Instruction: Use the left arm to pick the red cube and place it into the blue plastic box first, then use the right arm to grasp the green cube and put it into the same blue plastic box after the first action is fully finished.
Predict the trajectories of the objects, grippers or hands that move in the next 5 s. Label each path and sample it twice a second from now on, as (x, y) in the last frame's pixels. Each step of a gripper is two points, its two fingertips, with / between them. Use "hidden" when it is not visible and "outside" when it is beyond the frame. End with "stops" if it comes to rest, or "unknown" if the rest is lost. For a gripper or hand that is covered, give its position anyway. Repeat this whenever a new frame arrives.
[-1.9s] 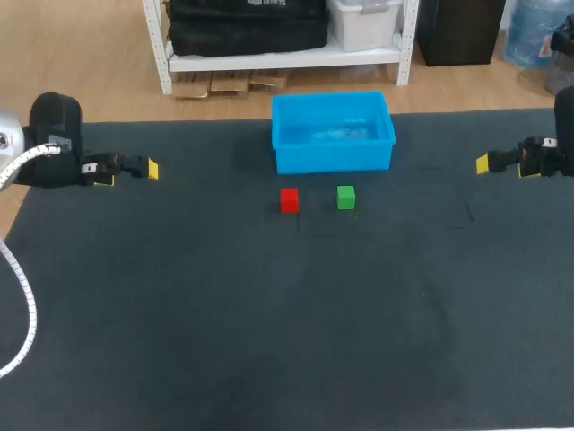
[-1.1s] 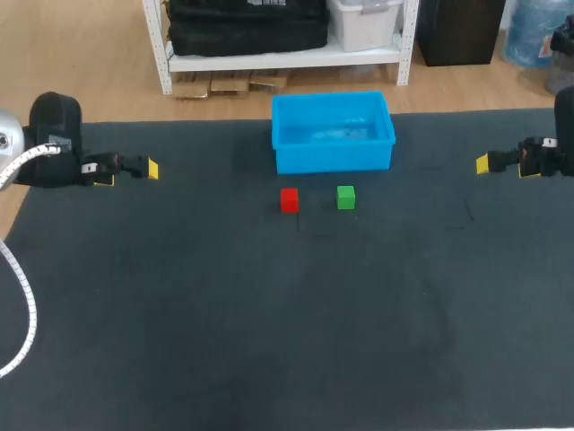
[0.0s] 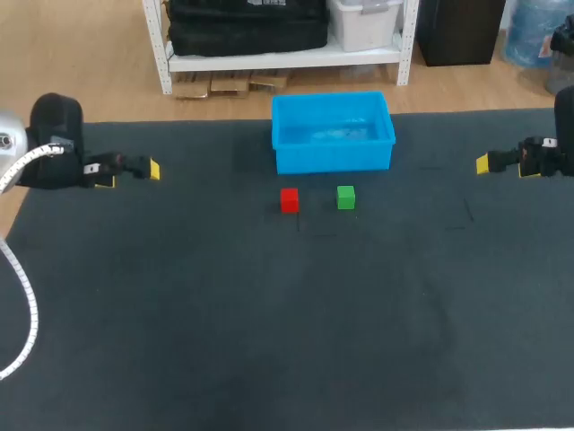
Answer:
robot's left gripper: (113, 182)/(154, 175) (129, 172)/(172, 164) (146, 158)/(192, 151) (165, 153)/(214, 144) (186, 155)/(237, 147) (203, 155)/(255, 146) (215, 154)/(268, 147) (226, 155)/(278, 148) (232, 154)/(284, 148) (237, 156)/(289, 152) (242, 158)/(293, 157)

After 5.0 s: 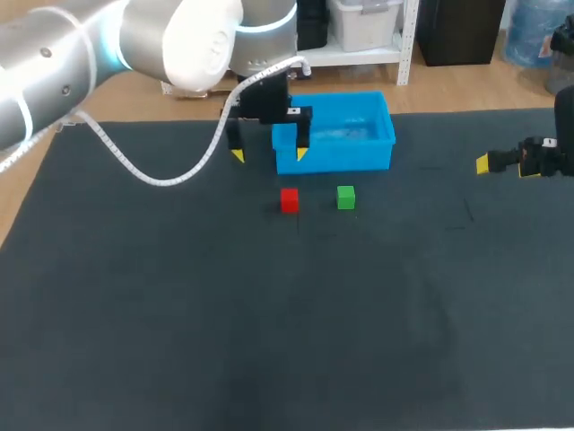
robot's left gripper: (242, 158)/(293, 157) (252, 154)/(303, 154) (257, 162)/(307, 161) (257, 171)/(306, 169) (259, 185)/(308, 183) (259, 190)/(307, 187) (257, 195)/(305, 192) (258, 199)/(305, 198) (256, 202)/(303, 202) stops

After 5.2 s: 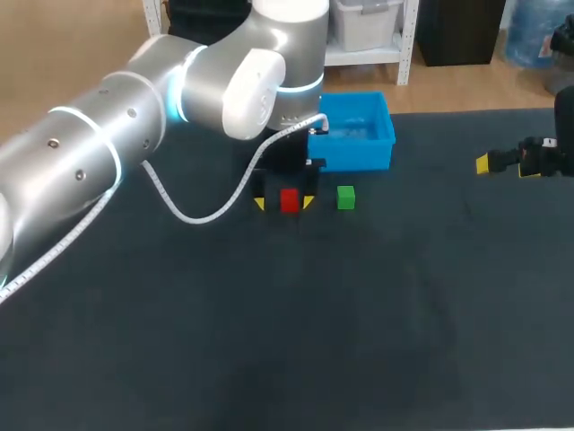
red cube: (290, 200) (284, 199) (285, 188) (284, 174) (280, 166) (276, 152) (274, 129) (280, 106) (286, 90) (290, 81) (293, 82)
robot's left gripper: (261, 206)/(300, 205) (273, 206)/(289, 205) (274, 193)/(290, 193) (274, 179)/(290, 178) (269, 172)/(286, 172) (266, 162)/(283, 162) (263, 132)/(280, 132) (271, 113)/(288, 113) (278, 95)/(294, 94) (282, 87)/(299, 87) (286, 84)/(302, 83)

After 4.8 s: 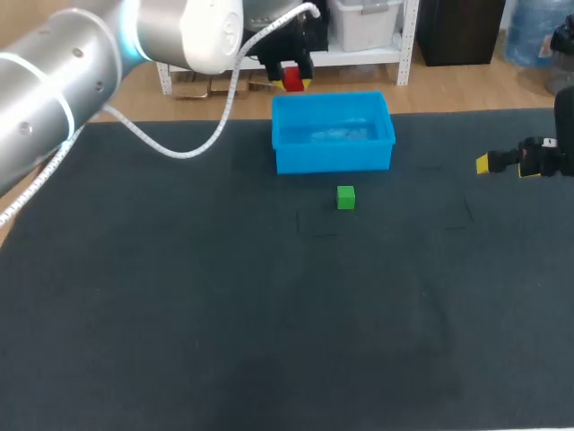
red cube: (292, 79) (295, 86) (298, 93) (299, 100) (299, 108) (290, 140) (288, 147) stops
robot's left gripper: (284, 85)/(301, 85) (288, 88)/(304, 87) (289, 98)/(305, 98) (292, 106)/(307, 106) (290, 115)/(305, 114) (286, 113)/(315, 112) (278, 111)/(322, 109) (276, 100)/(321, 97) (268, 87)/(314, 85) (259, 88)/(305, 87) (253, 99)/(298, 100)

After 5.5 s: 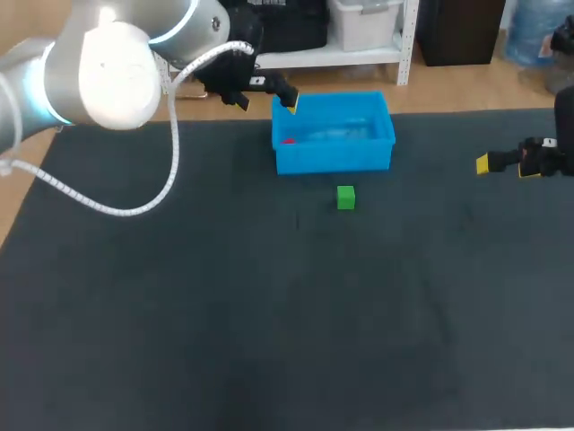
robot's left gripper: (246, 108)/(290, 111) (239, 116)/(281, 122) (232, 131)/(272, 141) (232, 144)/(269, 156) (226, 157)/(262, 171) (220, 157)/(257, 171) stops
robot's right gripper: (479, 170)/(519, 173) (479, 170)/(519, 173) (479, 170)/(519, 173) (479, 170)/(519, 173) (479, 170)/(519, 173) (479, 170)/(519, 173) (479, 170)/(519, 173) (468, 166)/(508, 168) (448, 162)/(490, 165) (426, 157)/(469, 159) (404, 157)/(448, 158)

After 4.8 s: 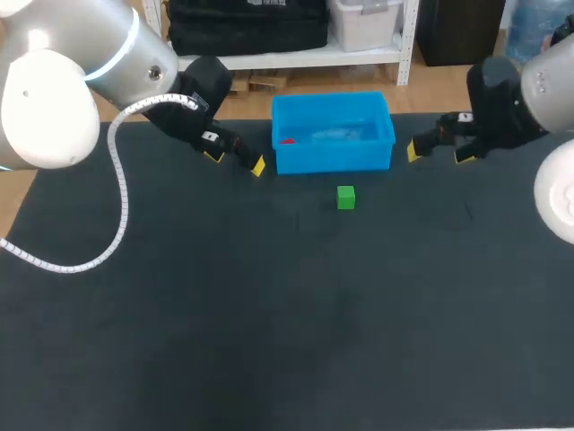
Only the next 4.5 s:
robot's right gripper: (412, 158)/(456, 159) (391, 156)/(436, 157) (375, 145)/(423, 146) (363, 145)/(413, 147) (351, 143)/(403, 141) (336, 141)/(389, 139) (329, 141)/(383, 139) (326, 150)/(379, 146) (319, 158)/(371, 153) (317, 166)/(368, 163)

